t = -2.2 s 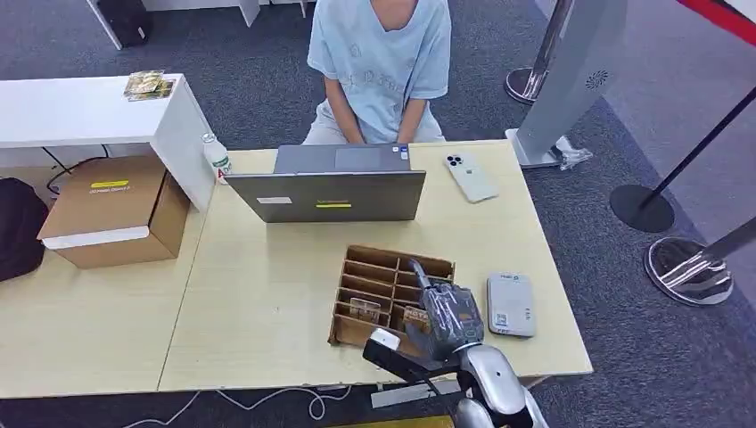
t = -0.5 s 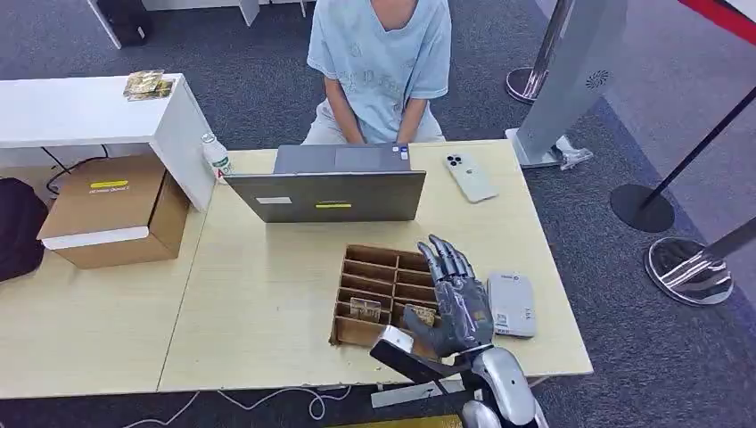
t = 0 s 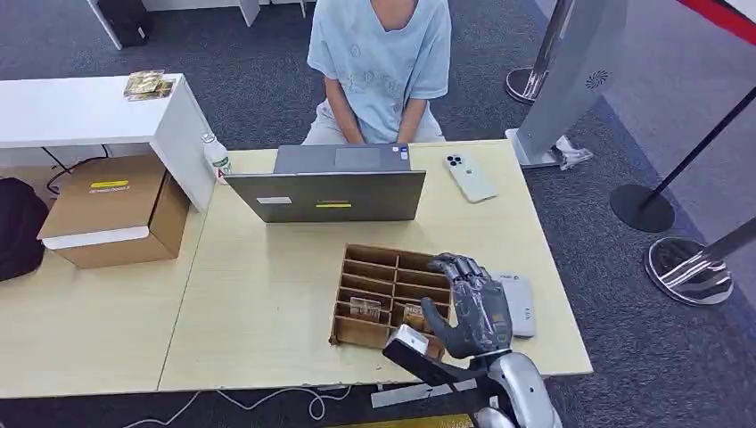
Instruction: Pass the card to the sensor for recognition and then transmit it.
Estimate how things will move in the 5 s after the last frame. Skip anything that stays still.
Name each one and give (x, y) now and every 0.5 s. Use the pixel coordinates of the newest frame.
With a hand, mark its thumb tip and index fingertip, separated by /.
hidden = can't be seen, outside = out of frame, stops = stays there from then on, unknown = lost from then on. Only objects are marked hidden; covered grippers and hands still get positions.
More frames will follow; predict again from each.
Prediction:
robot hand: (424, 300)/(430, 264) (427, 298)/(428, 288) (426, 309)/(426, 292) (426, 310)/(425, 299) (424, 312)/(424, 295) (427, 310)/(427, 290) (430, 308)/(430, 286) (429, 306)/(429, 289) (425, 303)/(425, 294) (420, 306)/(420, 293) (415, 309)/(414, 291)

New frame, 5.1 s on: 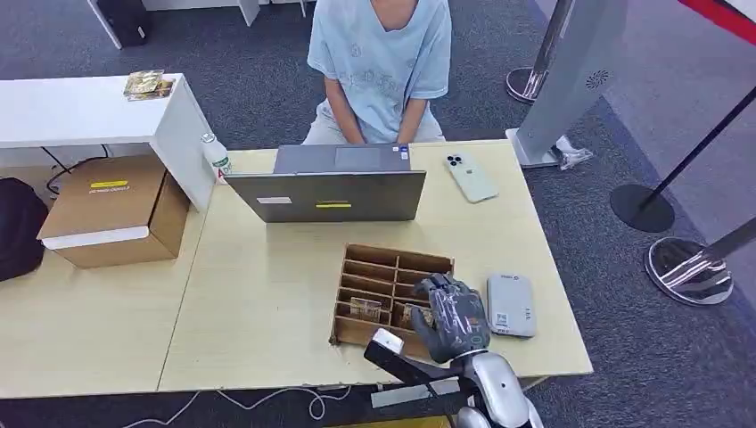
robot hand: (415, 310)/(413, 291) (415, 313)/(414, 293) (415, 317)/(413, 293) (414, 318)/(410, 291) (412, 310)/(408, 296) (413, 306)/(410, 296) (414, 303)/(413, 286) (405, 302)/(411, 259) (379, 319)/(376, 302) (353, 337)/(345, 314) (359, 326)/(350, 311)

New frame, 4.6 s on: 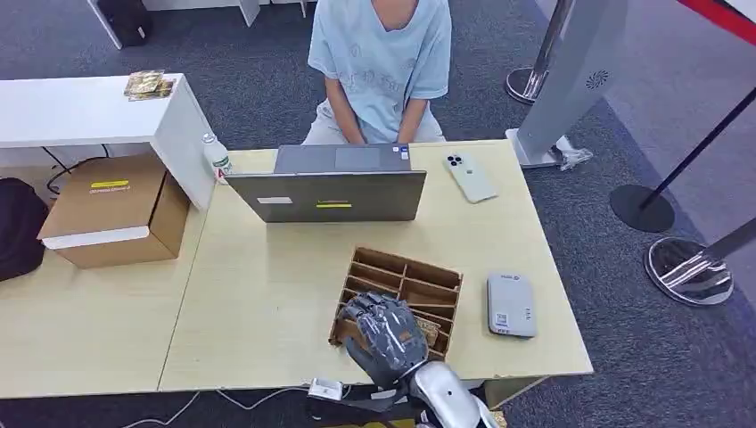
gold printed card: hidden (367, 314) (367, 314) (367, 314) (367, 314) (367, 314) (367, 314) (365, 313) (358, 311) (361, 303) (370, 280)
robot hand: (348, 342)/(339, 314) (361, 322)/(353, 310) (368, 316)/(363, 300) (372, 318)/(367, 301) (373, 319)/(367, 298) (372, 318)/(367, 298) (371, 315)/(369, 301) (369, 313)/(368, 303) (366, 314)/(364, 304) (371, 307)/(368, 297) (385, 287)/(383, 278)

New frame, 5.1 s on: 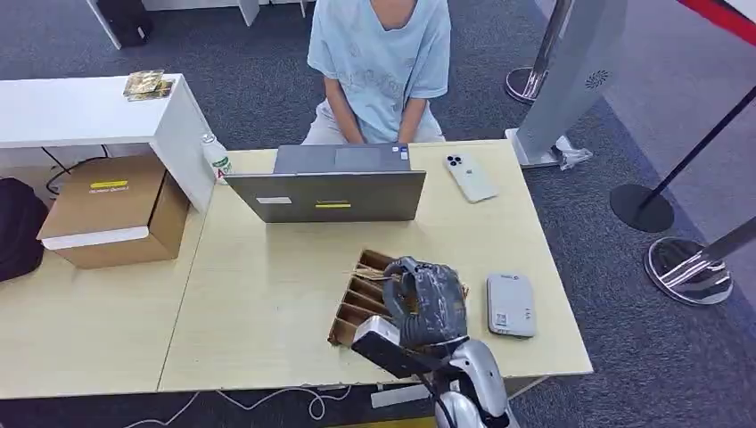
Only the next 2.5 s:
gold printed card: (372, 274) (397, 220) (393, 110) (397, 105) (398, 107) hidden
robot hand: (389, 281)/(386, 273) (417, 239)/(413, 228) (404, 115)/(402, 103) (405, 106)/(399, 93) (408, 103)/(397, 79) (413, 77)/(411, 16)

